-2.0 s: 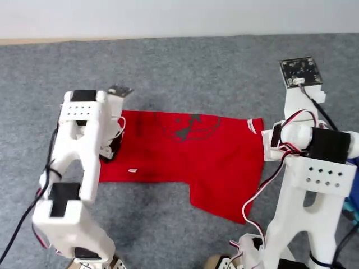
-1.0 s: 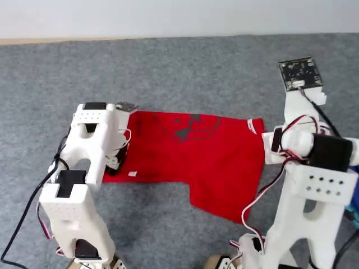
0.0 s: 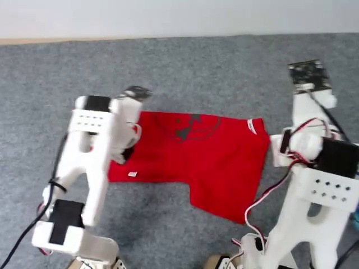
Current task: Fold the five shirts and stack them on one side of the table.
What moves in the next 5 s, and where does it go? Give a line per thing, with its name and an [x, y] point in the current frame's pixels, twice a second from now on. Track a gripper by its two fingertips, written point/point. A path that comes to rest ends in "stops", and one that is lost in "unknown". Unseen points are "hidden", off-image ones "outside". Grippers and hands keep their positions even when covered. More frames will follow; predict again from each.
red shirt: [187, 156] [187, 156] [187, 156] [187, 156] [187, 156] [187, 156] [187, 156] [186, 156] [184, 152] [181, 148] [181, 147]
left gripper: [123, 146]/[118, 143] [186, 167]/[182, 163] [209, 197]/[205, 188] [217, 210]/[214, 191] [225, 205]/[222, 182] [226, 209]/[224, 188] [226, 204]/[225, 195] [229, 190]/[229, 185] [223, 155]/[222, 151] [212, 140]/[210, 136] [206, 129]/[204, 125]
right gripper: [284, 149]/[291, 149] [336, 171]/[341, 172] [337, 174]/[342, 175] [337, 174]/[342, 175] [337, 174]/[342, 175] [337, 174]/[342, 175] [337, 174]/[342, 175] [337, 174]/[342, 175] [337, 174]/[342, 175] [334, 174]/[339, 175] [330, 175]/[335, 177]

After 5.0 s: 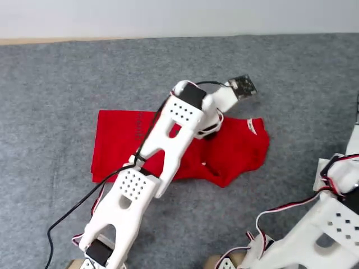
left gripper: [206, 129]/[204, 125] [200, 120]/[192, 112] [207, 140]/[201, 129] [214, 160]/[209, 146] [217, 169]/[213, 155] [214, 163]/[211, 152] [211, 157]/[209, 150] [211, 151]/[209, 146] [214, 146]/[212, 141] [216, 144]/[214, 139] [217, 149]/[214, 141]

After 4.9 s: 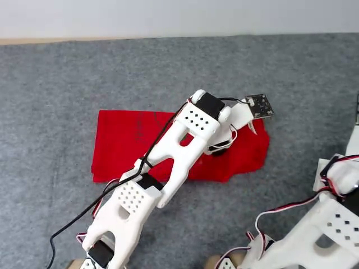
left gripper: [217, 146]/[215, 141] [218, 160]/[212, 143] [227, 132]/[218, 119] [184, 101]/[171, 95] [131, 108]/[118, 103] [106, 125]/[94, 121] [103, 129]/[91, 124] stops
right gripper: [330, 175]/[335, 177] [330, 175]/[335, 177] [330, 175]/[335, 177] [306, 163]/[312, 163] [257, 152]/[263, 147] [227, 152]/[231, 142] [215, 156]/[220, 142] [214, 155]/[217, 145] [220, 145]/[225, 135] [214, 154]/[220, 140] [211, 163]/[214, 154]

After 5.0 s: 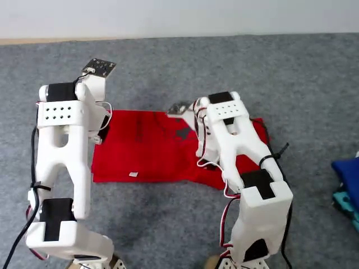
right gripper: [211, 163]/[214, 154] [219, 141]/[224, 132] [214, 152]/[218, 141] [213, 151]/[215, 144] [225, 139]/[228, 132] [227, 138]/[230, 128] [217, 146]/[220, 138] [214, 147]/[216, 141] [218, 143]/[222, 135] [223, 139]/[227, 129] [215, 142]/[218, 135]

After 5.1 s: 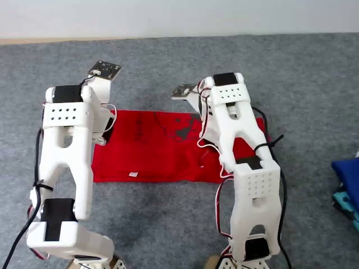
left gripper: [107, 132]/[96, 127] [107, 132]/[96, 127] [107, 132]/[96, 127] [84, 128]/[73, 125] [55, 123]/[43, 123] [4, 147]/[0, 151] outside [7, 211]/[0, 218] [20, 216]/[10, 222] stops
right gripper: [212, 144]/[214, 138] [223, 131]/[225, 126] [228, 128]/[230, 123] [222, 130]/[226, 123] [214, 134]/[219, 126] [205, 145]/[209, 135] [194, 129]/[201, 121] [149, 122]/[159, 118] [115, 140]/[127, 135] [101, 151]/[116, 144] [101, 157]/[117, 149]

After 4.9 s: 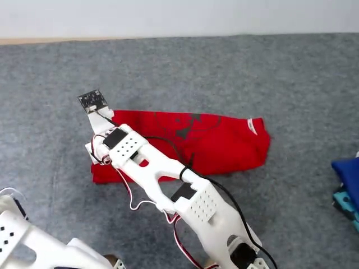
red shirt: [178, 145] [173, 147] [171, 149] stops
left gripper: [20, 216]/[10, 222] [20, 216]/[10, 222] [20, 216]/[10, 222] [20, 216]/[10, 222] [20, 216]/[10, 222] [20, 216]/[10, 222] [20, 216]/[10, 222] [20, 216]/[10, 222] [22, 212]/[12, 219] [77, 170]/[66, 170] [100, 159]/[87, 155]
right gripper: [100, 157]/[118, 149] [104, 157]/[115, 151] [102, 162]/[111, 156] [95, 173]/[109, 164] [100, 171]/[111, 164] [106, 162]/[113, 158] [103, 157]/[113, 152] [91, 165]/[103, 157] [85, 138]/[97, 131] [190, 84]/[202, 81] [273, 69]/[284, 71]

